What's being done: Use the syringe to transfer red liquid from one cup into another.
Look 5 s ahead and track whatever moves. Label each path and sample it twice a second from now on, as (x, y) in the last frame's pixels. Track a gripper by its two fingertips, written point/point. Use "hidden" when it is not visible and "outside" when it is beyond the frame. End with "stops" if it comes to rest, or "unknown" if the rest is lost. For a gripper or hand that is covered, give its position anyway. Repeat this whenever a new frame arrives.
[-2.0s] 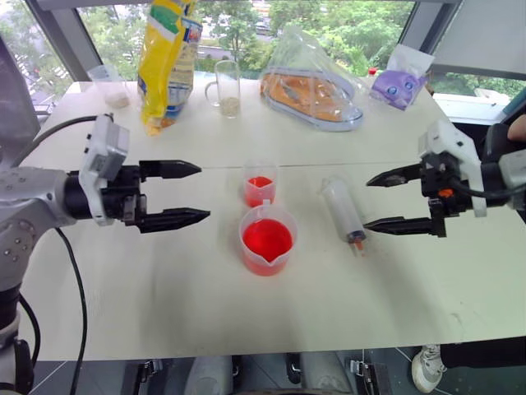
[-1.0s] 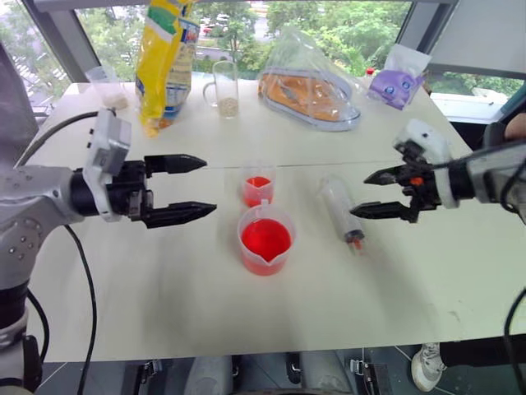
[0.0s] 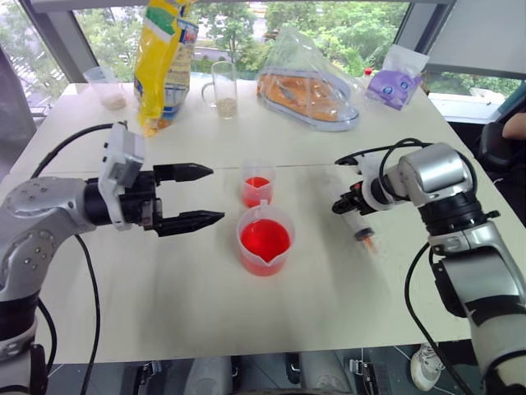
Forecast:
clear plastic syringe: (348, 210) (338, 156) (307, 118) (269, 202) (267, 208) (266, 209) (269, 206) (267, 203) (266, 203) (265, 202) (265, 181)
left gripper: (214, 171)/(225, 215) (210, 167)/(220, 210) (210, 131)/(219, 174) (234, 123)/(238, 167) (254, 152)/(255, 194) (257, 178)/(259, 186) (265, 171)/(267, 178) (265, 164)/(266, 170) (264, 163)/(266, 169) (261, 158)/(264, 170) (243, 141)/(250, 172)
right gripper: (343, 197)/(332, 210) (337, 146)/(321, 156) (316, 121)/(287, 142) (272, 188)/(254, 212) (270, 196)/(253, 220) (269, 196)/(251, 221) (271, 192)/(253, 216) (270, 192)/(253, 215) (269, 194)/(253, 217) (269, 193)/(252, 216) (270, 174)/(251, 197)

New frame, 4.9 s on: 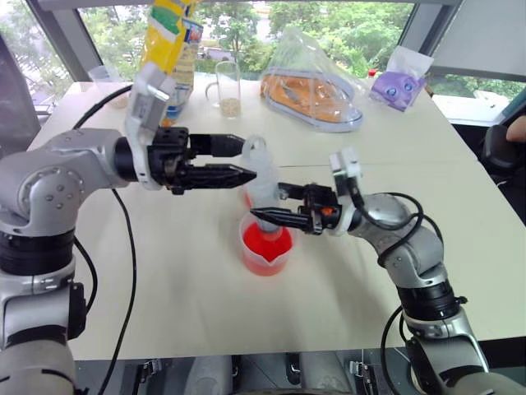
clear plastic syringe: (263, 195) (274, 127) (271, 67) (260, 110) (257, 114) (257, 119) (257, 122) (260, 122) (265, 119) (266, 120) (305, 98)
left gripper: (251, 144)/(256, 174) (214, 129)/(223, 162) (188, 117)/(201, 151) (191, 72)/(209, 107) (238, 55)/(261, 82) (251, 62)/(261, 73) (257, 67)/(261, 72) (256, 73)/(263, 81) (254, 77)/(266, 92) (215, 82)/(236, 106) (207, 132)/(225, 163)
right gripper: (268, 187)/(250, 211) (280, 125)/(256, 145) (278, 61)/(251, 75) (264, 108)/(244, 121) (261, 113)/(242, 125) (261, 116)/(242, 129) (261, 117)/(242, 130) (264, 115)/(244, 128) (269, 110)/(250, 124) (270, 111)/(251, 125) (308, 92)/(288, 99)

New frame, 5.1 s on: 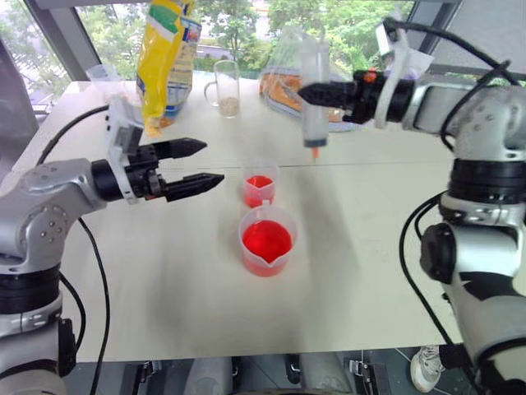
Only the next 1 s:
clear plastic syringe: (315, 93) (337, 155) (349, 203)
left gripper: (207, 145)/(224, 176) (211, 151)/(228, 184) (215, 155)/(231, 188)
right gripper: (317, 86)/(298, 92) (337, 144)/(318, 151) (349, 187)/(330, 194)

